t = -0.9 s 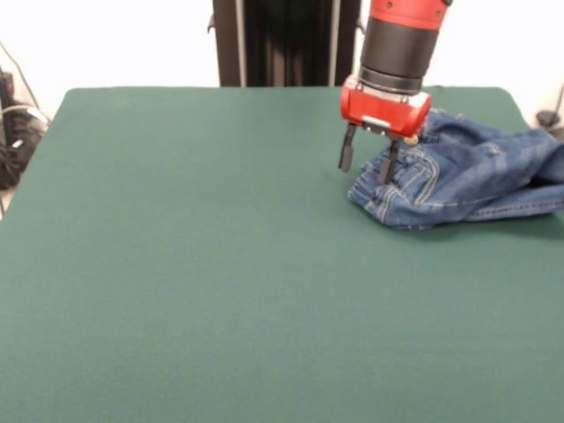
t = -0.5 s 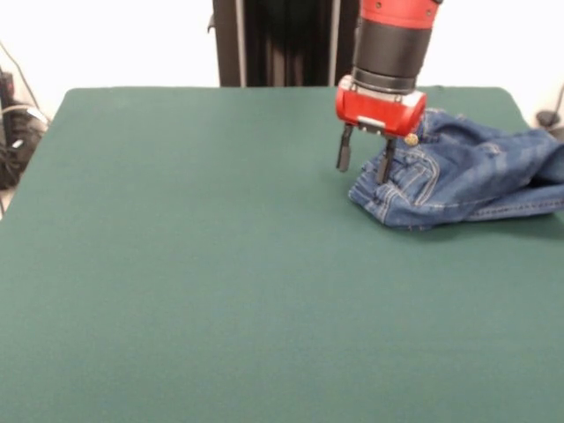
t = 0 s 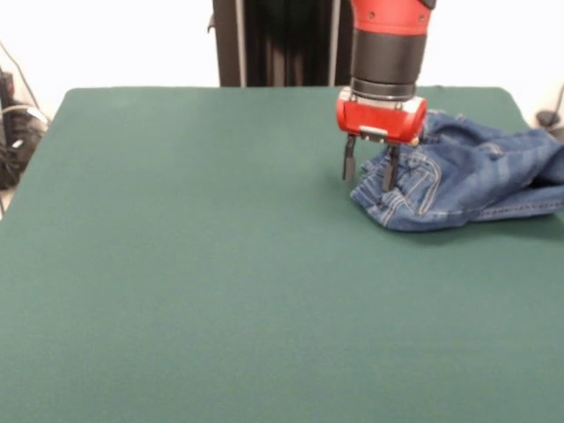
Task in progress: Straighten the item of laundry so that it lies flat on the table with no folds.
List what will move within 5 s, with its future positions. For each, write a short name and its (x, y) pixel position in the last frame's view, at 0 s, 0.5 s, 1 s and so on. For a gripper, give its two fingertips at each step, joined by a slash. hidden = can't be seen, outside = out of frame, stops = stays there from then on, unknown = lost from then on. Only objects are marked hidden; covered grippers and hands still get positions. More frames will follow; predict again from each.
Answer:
blue jeans: (464, 174) (464, 174) (465, 175) (466, 176) (467, 176) (469, 176) (471, 166) (435, 163) (414, 163) (412, 156) (424, 145)
gripper: (387, 187)/(357, 179) (394, 189)/(363, 183) (399, 190)/(369, 184) (415, 193)/(383, 189) (428, 194)/(396, 192) (416, 191)/(416, 191) (422, 144)/(422, 144) (318, 95)/(318, 95) (269, 102)/(269, 102) (268, 91)/(268, 91) (323, 14)/(323, 14)

